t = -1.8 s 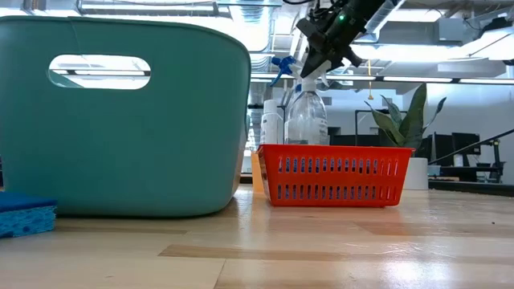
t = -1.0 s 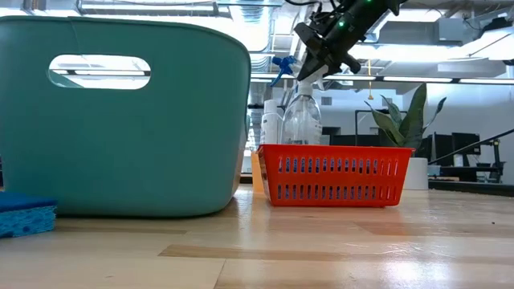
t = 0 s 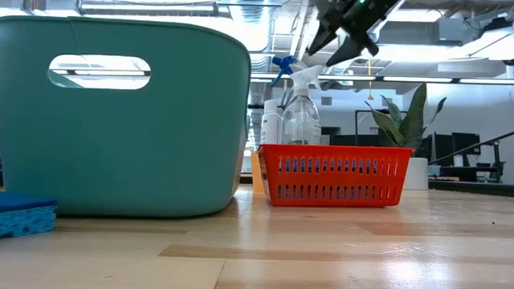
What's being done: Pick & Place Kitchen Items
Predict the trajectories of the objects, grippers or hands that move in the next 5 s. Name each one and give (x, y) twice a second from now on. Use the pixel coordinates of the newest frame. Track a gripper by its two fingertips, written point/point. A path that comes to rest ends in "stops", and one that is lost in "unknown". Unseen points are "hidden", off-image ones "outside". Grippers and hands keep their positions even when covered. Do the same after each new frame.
robot's right gripper: (309, 56)/(325, 67) (347, 29)/(361, 46) (393, 31)/(412, 52) (407, 22)/(428, 45) (407, 21)/(428, 45) stops

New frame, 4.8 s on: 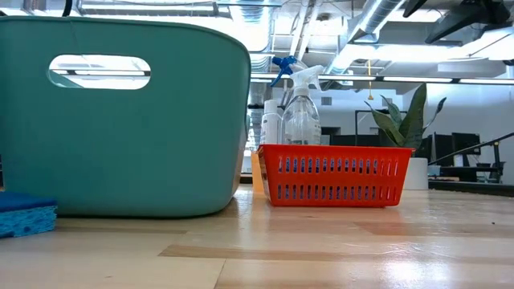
blue sponge: (19, 214) (23, 216) (26, 217) hidden hidden hidden hidden (125, 2) hidden hidden (158, 0)
robot's right gripper: (404, 19)/(424, 43) (404, 19)/(424, 43) (404, 20)/(425, 44) (404, 20)/(425, 44) (404, 20)/(425, 44) (403, 18)/(423, 42) (397, 13)/(417, 38) outside/(369, 3) outside outside outside

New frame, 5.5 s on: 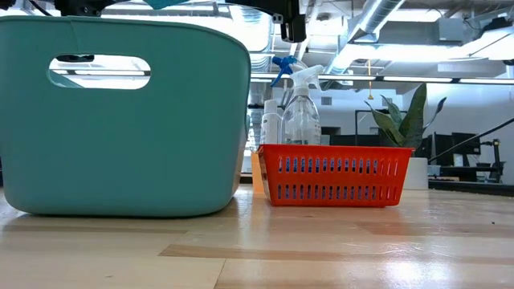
robot's left gripper: outside outside outside outside outside outside outside outside (112, 6)/(112, 6) (130, 41)/(130, 41) (127, 29)/(127, 29)
robot's right gripper: outside/(228, 2) outside outside outside outside outside outside outside outside outside outside

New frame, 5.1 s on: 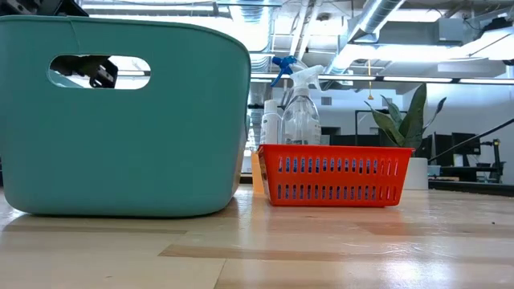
blue sponge: hidden hidden hidden (288, 12) (288, 7) (308, 30) (339, 76) (336, 101) (327, 112) (318, 123) (320, 127)
robot's left gripper: (127, 32)/(127, 32) (126, 45)/(125, 45) stops
robot's right gripper: outside outside outside outside outside (348, 31)/(348, 31) (371, 64)/(371, 64) (359, 87)/(359, 87) (340, 95)/(340, 95) (345, 112)/(345, 112) (353, 116)/(353, 116)

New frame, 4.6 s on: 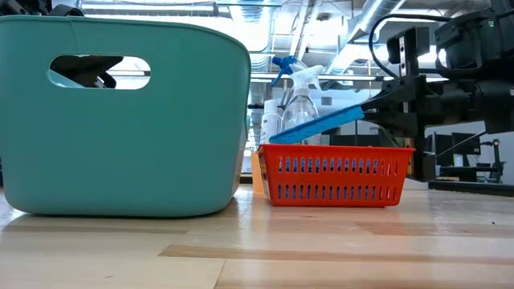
blue sponge: (316, 125) (321, 127) (326, 128) (327, 132) (326, 131) (329, 136) (330, 140) (331, 140) (332, 139) (332, 145) (332, 146)
robot's right gripper: (346, 114)/(346, 114) (355, 113)/(355, 113) (356, 118)/(356, 118) (357, 123)/(357, 123) (354, 115)/(356, 128) (353, 107)/(358, 139) (355, 114)/(363, 146) (356, 112)/(364, 145) (355, 112)/(364, 144) (368, 114)/(378, 141) (372, 111)/(382, 138)

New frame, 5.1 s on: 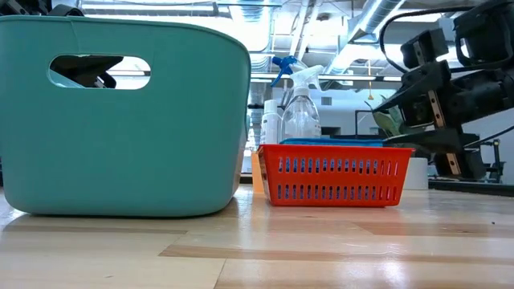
robot's left gripper: (127, 47)/(126, 45) (127, 47)/(126, 45) (127, 47)/(126, 45) (127, 47)/(126, 45) (127, 47)/(126, 45) (127, 47)/(126, 45) (128, 46)/(126, 44) (128, 46)/(126, 44) (128, 46)/(126, 44) (127, 44)/(126, 42) (131, 31)/(130, 29)
robot's right gripper: (374, 112)/(383, 140) (376, 41)/(367, 69) (383, 41)/(370, 57) (383, 31)/(370, 47) (394, 48)/(382, 62) (423, 57)/(407, 70) stops

